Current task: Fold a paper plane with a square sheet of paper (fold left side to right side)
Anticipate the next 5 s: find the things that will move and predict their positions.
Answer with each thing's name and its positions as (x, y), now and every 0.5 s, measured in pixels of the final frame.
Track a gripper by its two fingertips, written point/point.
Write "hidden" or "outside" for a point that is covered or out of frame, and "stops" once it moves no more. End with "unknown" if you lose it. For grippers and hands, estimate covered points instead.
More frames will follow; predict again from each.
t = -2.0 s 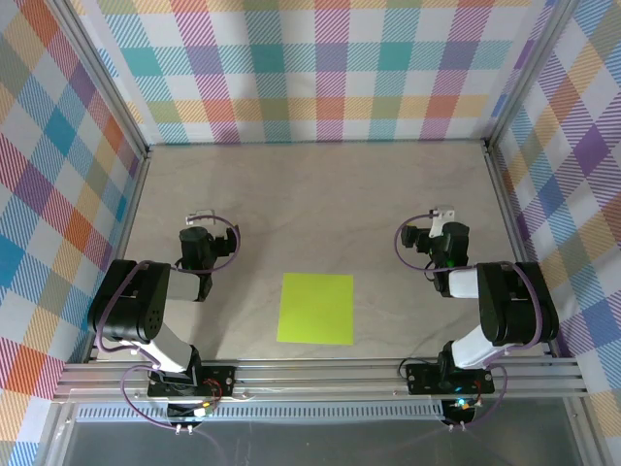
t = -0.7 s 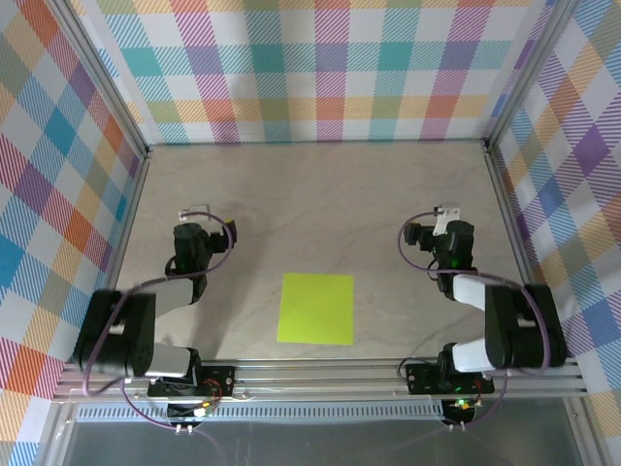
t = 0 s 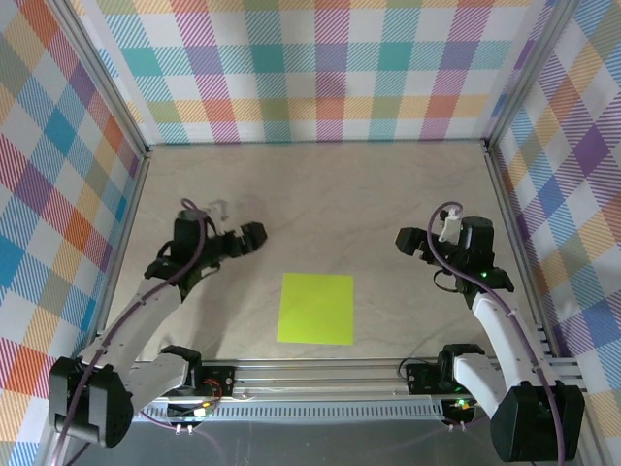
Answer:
lime green paper sheet: (316, 308) (316, 308) (324, 297) (323, 267) (323, 250) (323, 250) (323, 250) (323, 250) (322, 249) (324, 247) (337, 236)
robot's left gripper: (237, 237)/(264, 231) (297, 294)/(324, 291) (310, 285)/(337, 280) (312, 241)/(338, 236) (306, 239)/(332, 236) (291, 254)/(311, 249) (299, 255)/(311, 251) (298, 260)/(311, 256) (298, 260)/(311, 256) (293, 259)/(310, 253) (272, 237)/(292, 234)
robot's right gripper: (400, 236)/(427, 242) (391, 245)/(413, 256) (394, 247)/(418, 259) (396, 247)/(421, 259) (395, 249)/(421, 260) (361, 241)/(391, 242) (336, 232)/(365, 227) (330, 235)/(357, 228) (326, 241)/(350, 233) (329, 249)/(337, 248) (342, 232)/(347, 231)

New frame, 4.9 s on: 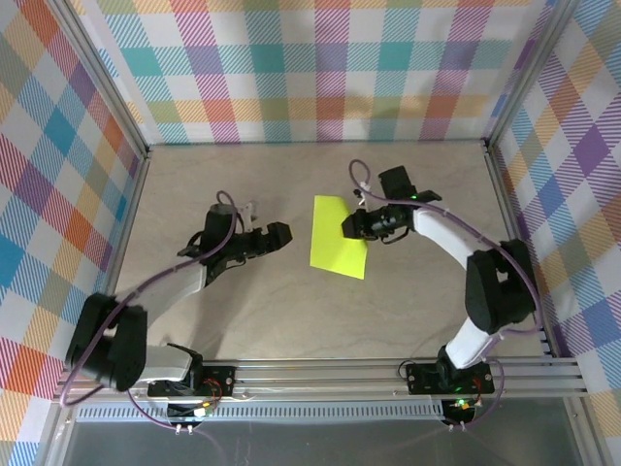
lime green paper sheet: (339, 236) (328, 237) (323, 237) (327, 235) (323, 252) (321, 259) (323, 260) (329, 258) stops
robot's left gripper: (273, 241)/(292, 235) (284, 226)/(296, 230) (300, 234)/(305, 239) (303, 237)/(303, 237) (302, 252)/(302, 252) (297, 260)/(297, 260) (298, 260)/(304, 259) (318, 253)/(331, 250) (326, 258)/(336, 256) (328, 258)/(331, 258) (327, 260)/(330, 260)
robot's right gripper: (341, 236)/(346, 236) (334, 235)/(336, 233) (330, 238)/(331, 236) (337, 234)/(342, 231) (343, 240)/(359, 240) (347, 254)/(351, 255) (350, 262)/(352, 263) (350, 262)/(352, 263) (348, 263)/(350, 263) (348, 264)/(350, 264) (348, 251)/(357, 254)

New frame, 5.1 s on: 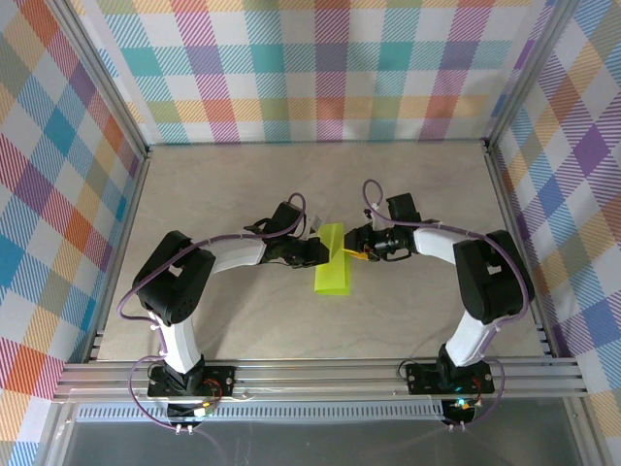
robot's left gripper: (327, 261)/(329, 260) (325, 260)/(330, 260) (308, 260)/(325, 259) stops
robot's right gripper: (341, 249)/(350, 253) (340, 254)/(340, 255) (343, 260)/(344, 261) (343, 261)/(346, 262) (357, 245)/(368, 249) (359, 247)/(370, 251) stops

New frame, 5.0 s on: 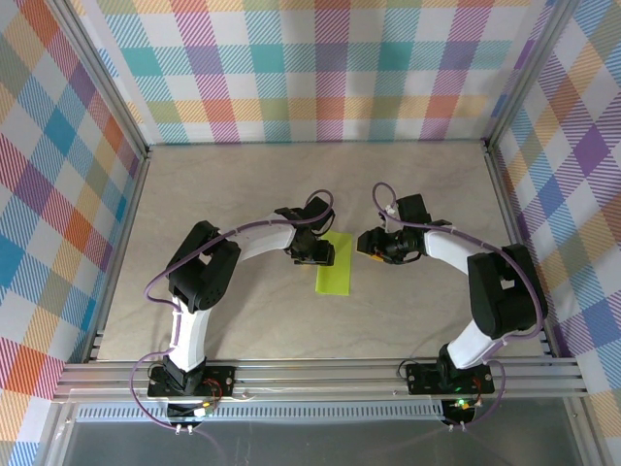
robot's left gripper: (311, 262)/(327, 264) (311, 262)/(327, 264) (311, 262)/(327, 264) (311, 262)/(328, 264) (311, 262)/(327, 264) (311, 262)/(327, 264) (311, 262)/(327, 264) (309, 260)/(327, 262) (325, 253)/(329, 253) (324, 261)/(325, 261) (319, 262)/(320, 262)
robot's right gripper: (358, 251)/(369, 255) (357, 250)/(369, 254) (357, 251)/(369, 254) (357, 251)/(368, 255) (356, 253)/(367, 257) (350, 256)/(356, 259) (345, 263)/(345, 263) stops

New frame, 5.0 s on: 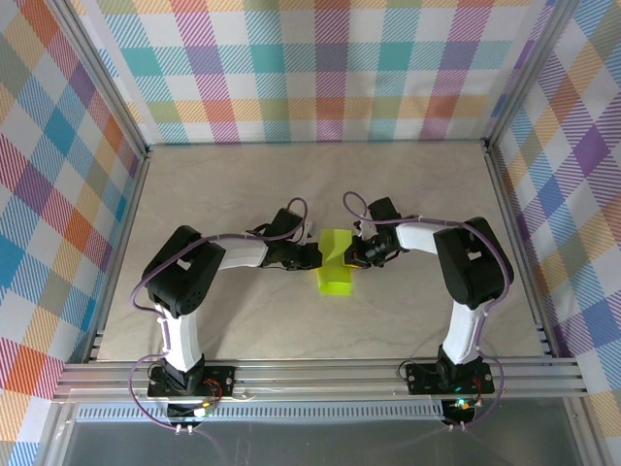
robot's left gripper: (320, 262)/(320, 262) (322, 259)/(322, 259) (328, 264)/(328, 264) (328, 265)/(328, 265) (328, 265)/(328, 265) (328, 265)/(328, 265) (323, 271)/(323, 271) (317, 286)/(318, 286) (311, 301)/(311, 301) (325, 266)/(326, 266) (325, 273)/(325, 273)
robot's right gripper: (347, 265)/(348, 265) (347, 265)/(347, 265) (347, 265)/(347, 265) (345, 262)/(346, 262) (331, 245)/(332, 245) (331, 253)/(332, 253) stops

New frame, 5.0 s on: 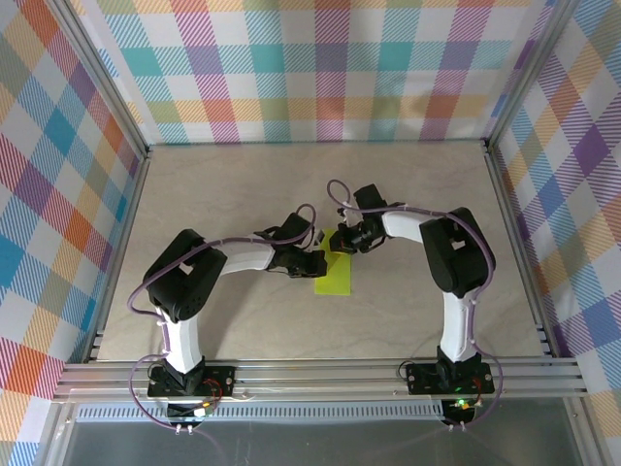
robot's left gripper: (325, 273)/(325, 273) (324, 277)/(324, 277) (324, 277)/(324, 277) (327, 263)/(327, 263) (323, 262)/(323, 262) (321, 262)/(321, 262) (316, 258)/(316, 258) (313, 247)/(313, 247) (304, 242)/(304, 242) (322, 244)/(322, 244) (322, 243)/(322, 242)
robot's right gripper: (331, 251)/(331, 251) (336, 270)/(337, 270) (336, 286)/(337, 286) stops

